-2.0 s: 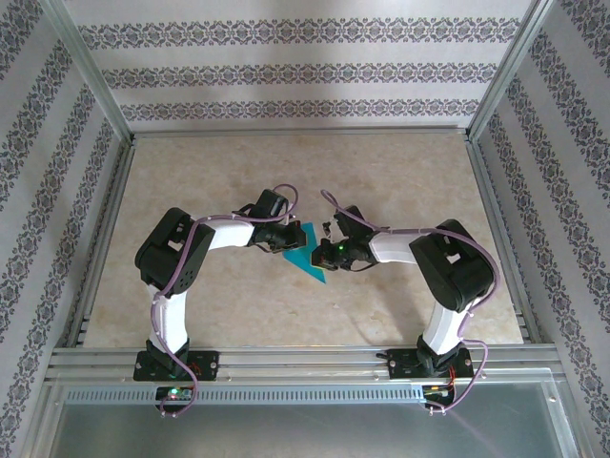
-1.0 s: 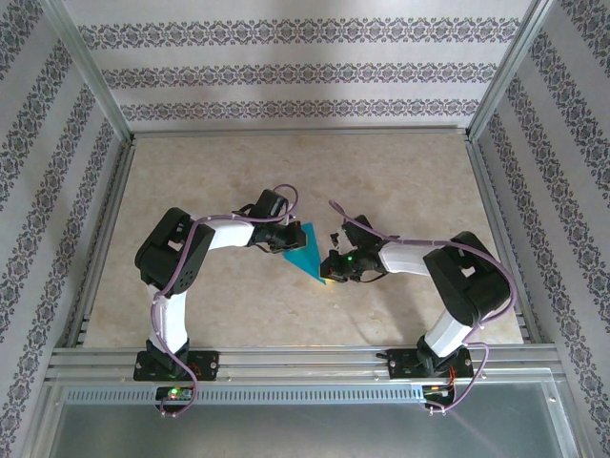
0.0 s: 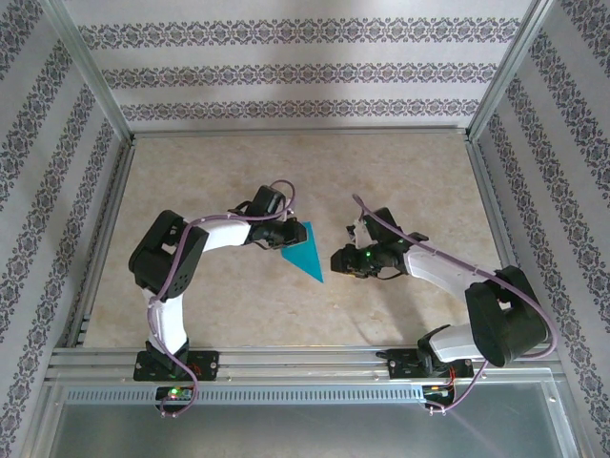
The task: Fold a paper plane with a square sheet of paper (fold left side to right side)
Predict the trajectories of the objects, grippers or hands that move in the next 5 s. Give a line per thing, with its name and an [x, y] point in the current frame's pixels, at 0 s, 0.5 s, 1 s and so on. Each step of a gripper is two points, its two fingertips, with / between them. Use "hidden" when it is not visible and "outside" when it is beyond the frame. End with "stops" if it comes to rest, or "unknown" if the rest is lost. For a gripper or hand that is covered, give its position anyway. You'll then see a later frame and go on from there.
blue folded paper: [301, 247] [301, 247] [302, 243] [309, 222] [310, 190] [302, 193] [300, 194] [300, 194] [303, 191] [306, 189] [307, 188]
robot's left gripper: [303, 240]/[306, 239] [271, 227]/[283, 224] [259, 237]/[273, 234] [259, 222]/[274, 218] [285, 191]/[292, 188] [297, 186]/[300, 185] [297, 188]/[300, 188] [299, 189]/[299, 189] [298, 187]/[298, 187] [300, 184]/[300, 184] [304, 186]/[304, 186]
robot's right gripper: [330, 269]/[338, 271] [315, 249]/[324, 250] [310, 252]/[312, 252] [319, 223]/[319, 223] [323, 200]/[323, 200] [316, 203]/[316, 203] [312, 204]/[313, 204] [311, 204]/[311, 204] [323, 199]/[330, 198] [315, 218]/[326, 222] [309, 205]/[313, 206]

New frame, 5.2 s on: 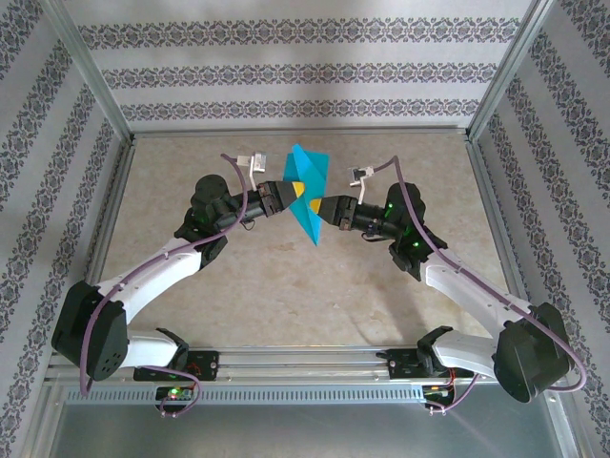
blue folded paper: [307, 188] [317, 191] [315, 215] [316, 240] [317, 244] [317, 244] [317, 244] [317, 244] [317, 244] [319, 249] [323, 256]
robot's left gripper: [304, 186]/[304, 186] [268, 186]/[276, 186] [206, 202]/[220, 199] [203, 204]/[218, 201] [210, 206]/[225, 203] [228, 215]/[246, 211] [260, 231]/[276, 224] [285, 234]/[297, 226] [300, 232]/[301, 231] [304, 228]/[304, 228] [309, 234]/[309, 233]
robot's right gripper: [310, 204]/[312, 204] [321, 208]/[322, 208] [324, 222]/[324, 222] [322, 245]/[322, 244] [314, 269]/[321, 251] [310, 252]/[332, 233] [350, 224]/[381, 227] [372, 220]/[393, 235] [375, 218]/[395, 233] [353, 227]/[369, 237] [325, 240]/[335, 245]

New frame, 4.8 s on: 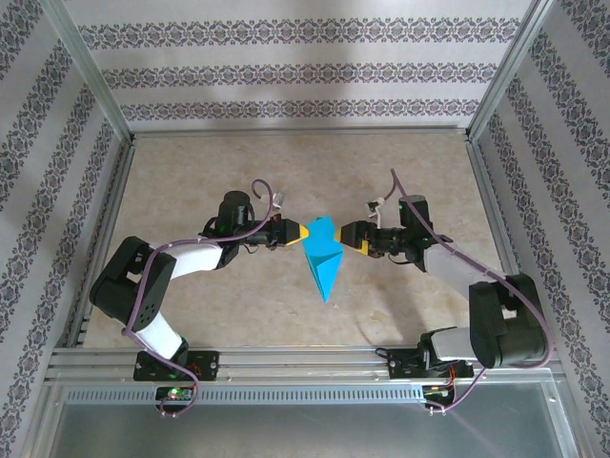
blue folded paper: [323, 254] [322, 259] [321, 264] [320, 267] [320, 260] [319, 260] [319, 260] [323, 260] [330, 266] [333, 266] [340, 258]
robot's left gripper: [308, 233]/[308, 233] [309, 236]/[309, 236] [307, 242]/[307, 242] [288, 247]/[295, 246] [301, 259]/[311, 265] [317, 271]/[328, 281] [312, 274]/[319, 280] [313, 277]/[315, 279] [320, 282]/[321, 283] [326, 282]/[326, 282] [336, 273]/[336, 273]
robot's right gripper: [334, 237]/[347, 244] [323, 239]/[329, 243] [323, 231]/[327, 233] [324, 238]/[324, 238] [330, 232]/[331, 232] [332, 233]/[332, 233] [332, 233]/[332, 234] [335, 233]/[338, 236] [372, 227]/[382, 234] [375, 236]/[388, 243] [362, 242]/[373, 249]

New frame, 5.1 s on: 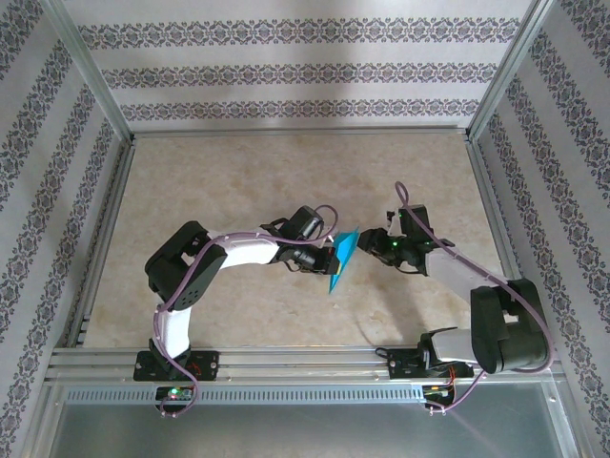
robot's left gripper: [338, 272]/[338, 272] [345, 269]/[345, 269] [347, 267]/[347, 267] [348, 266]/[348, 266] [348, 267]/[348, 267] [348, 267]/[348, 267] [343, 267]/[349, 265] [338, 254]/[345, 251] [342, 254]/[346, 252] [340, 255]/[342, 254] [340, 254]/[341, 253]

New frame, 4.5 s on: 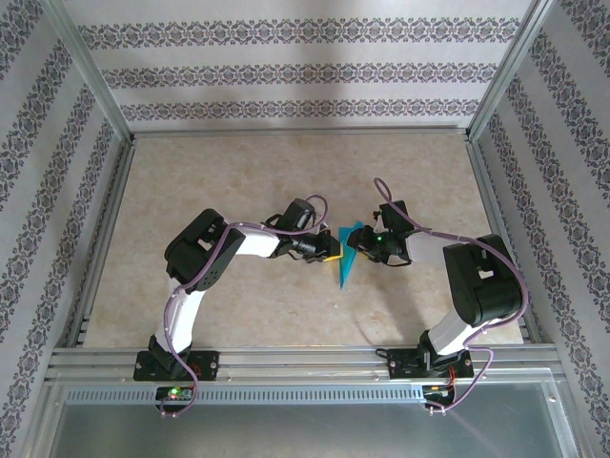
robot's left gripper: [340, 255]/[342, 254] [340, 254]/[341, 253] [340, 254]/[341, 254] [340, 255]/[341, 254] [339, 255]/[341, 255] [339, 255]/[340, 254] [339, 253]/[339, 253] [338, 252]/[338, 252] [338, 252]/[338, 252] [335, 251]/[339, 251] [335, 242]/[337, 241]
robot's right gripper: [348, 245]/[357, 251] [348, 245]/[357, 251] [347, 244]/[357, 250] [346, 243]/[356, 249] [349, 244]/[359, 250] [358, 241]/[363, 244] [352, 238]/[353, 238] [351, 239]/[352, 239] stops

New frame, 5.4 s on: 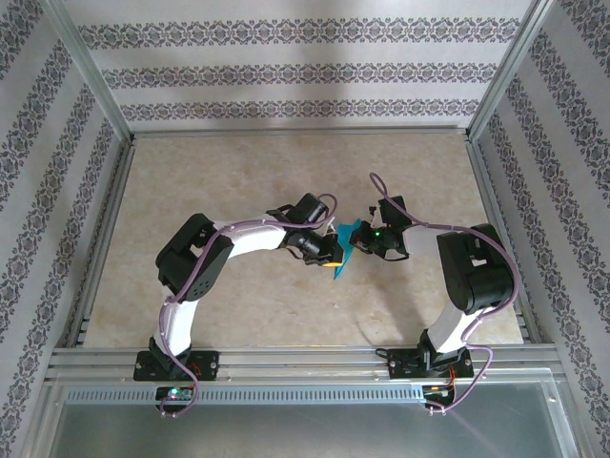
robot's left gripper: [341, 263]/[342, 263] [343, 265]/[344, 265] [341, 267]/[343, 267] [343, 270]/[345, 270] [343, 271]/[343, 270] [337, 273]/[337, 273] stops
robot's right gripper: [350, 243]/[350, 243] [350, 243]/[350, 243] [350, 243]/[350, 243] [349, 243]/[350, 243] [349, 243]/[349, 243] [353, 230]/[353, 231] [339, 252]/[339, 252] [337, 249]/[338, 249] [338, 249]/[338, 249] [343, 240]/[344, 241] [353, 226]/[354, 227]

